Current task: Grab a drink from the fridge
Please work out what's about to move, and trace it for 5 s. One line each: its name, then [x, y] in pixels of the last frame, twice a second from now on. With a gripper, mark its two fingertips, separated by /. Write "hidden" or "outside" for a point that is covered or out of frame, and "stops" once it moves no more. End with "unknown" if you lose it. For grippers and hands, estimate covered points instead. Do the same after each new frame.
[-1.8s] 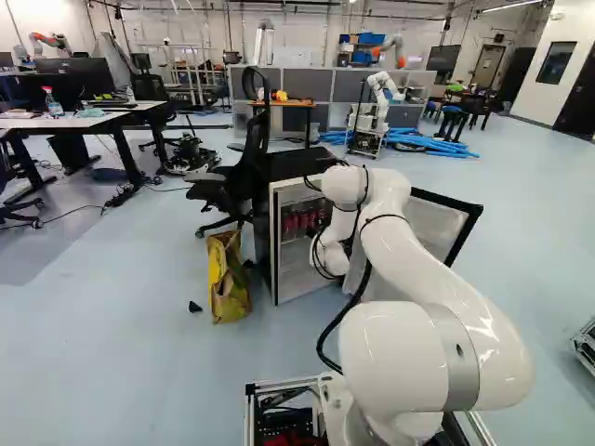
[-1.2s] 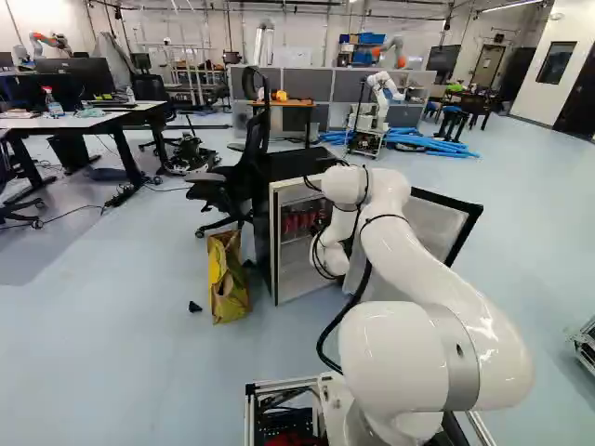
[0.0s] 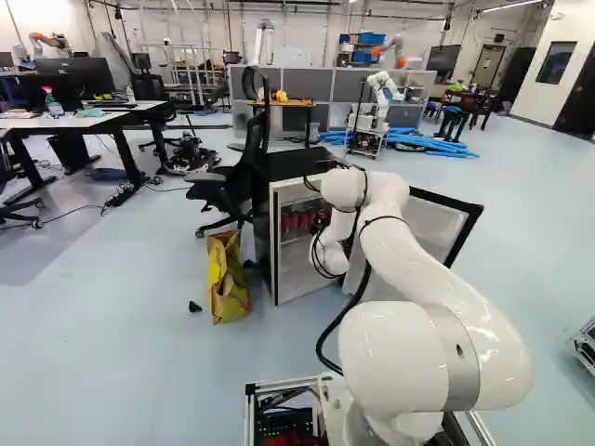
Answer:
robot's right gripper: [314, 224]/[331, 224] [314, 221]/[331, 221] [314, 219]/[331, 219] [315, 217]/[331, 217] [314, 216]/[331, 216] [318, 215]/[327, 216] [318, 215]/[327, 215] [315, 214]/[324, 214] [311, 214]/[321, 214] [311, 220]/[322, 220] [314, 221]/[325, 221]

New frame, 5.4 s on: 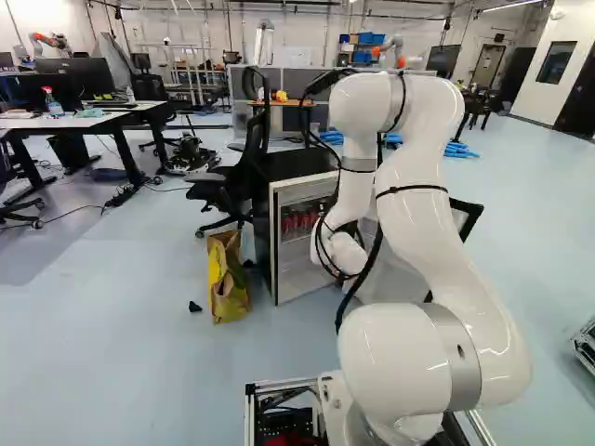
red soda can: [320, 222] [319, 224] [319, 222] [320, 215] [320, 206] [320, 196] [319, 185] [318, 175] [317, 166] [313, 160] [308, 158]
robot's right gripper: [317, 221]/[328, 221] [316, 222]/[328, 221] [313, 218]/[325, 217] [311, 210]/[324, 209] [310, 200]/[323, 199] [311, 189]/[323, 188] [310, 177]/[322, 175] [309, 164]/[322, 163] [308, 158]/[320, 157] [305, 156]/[316, 154] [300, 153]/[311, 152]

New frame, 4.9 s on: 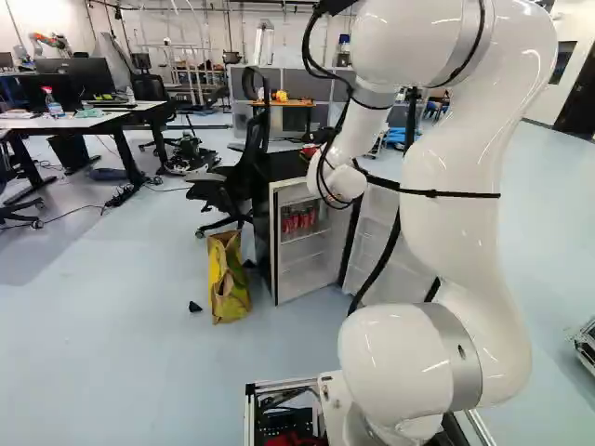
red soda can: [310, 158] [302, 157] [297, 154] stops
robot's right gripper: [301, 154]/[312, 152] [296, 155]/[306, 153] [289, 152]/[300, 150] [285, 151]/[295, 149] [287, 150]/[297, 149] [288, 151]/[298, 150] [288, 152]/[298, 151] [287, 152]/[299, 151] [280, 155]/[308, 152] [282, 159]/[311, 156] [289, 162]/[319, 160]

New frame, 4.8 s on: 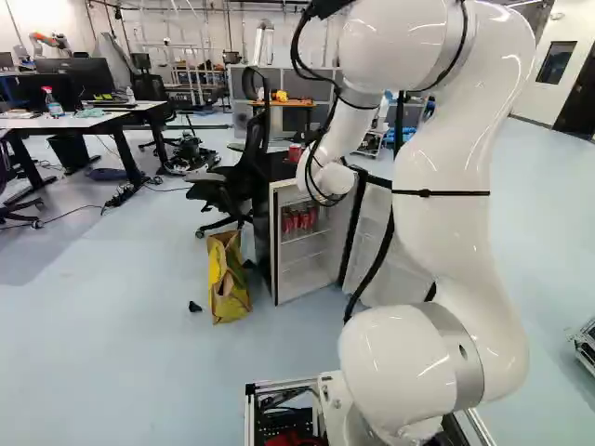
robot's right gripper: [286, 162]/[316, 159] [294, 164]/[326, 162] [308, 171]/[341, 170] [325, 178]/[360, 178] [340, 180]/[377, 183] [354, 180]/[391, 184] [367, 178]/[405, 183] [380, 174]/[419, 180] [392, 170]/[432, 176] [401, 171]/[441, 178] [407, 170]/[446, 177]

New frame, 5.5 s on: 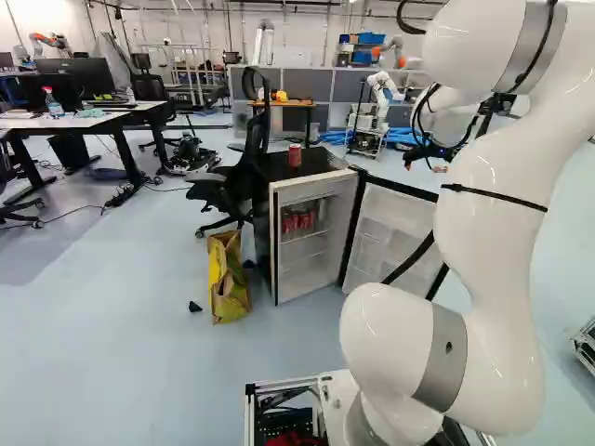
robot's right gripper: [408, 169]/[446, 176] [406, 166]/[442, 172] [403, 167]/[437, 173] [398, 175]/[430, 183] [399, 185]/[430, 194] [398, 189]/[429, 197] [399, 190]/[430, 198] [399, 191]/[431, 201] [400, 194]/[433, 203] [401, 197]/[434, 207] [400, 201]/[435, 211]

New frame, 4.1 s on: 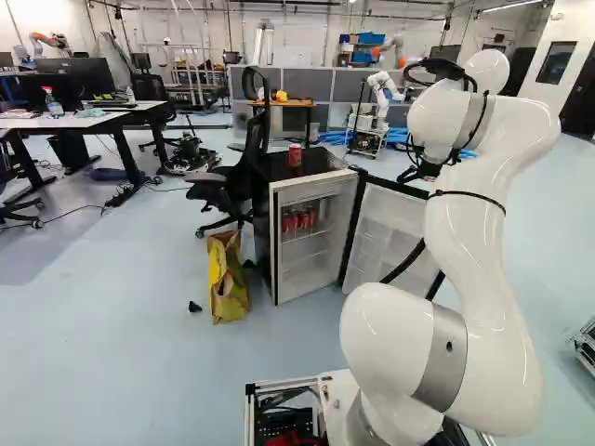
mini fridge door: [402, 249] [397, 252] [393, 254] [385, 257] [374, 259] [362, 261] [350, 262] [343, 262] [336, 261] [330, 260] [326, 258]
robot's right gripper: [400, 195]/[433, 204] [401, 198]/[434, 208] [400, 201]/[435, 212] [397, 206]/[432, 216] [392, 210]/[428, 221] [385, 215]/[423, 226] [377, 217]/[415, 228] [368, 219]/[406, 228] [359, 220]/[397, 228] [348, 218]/[386, 225] [336, 215]/[373, 220]

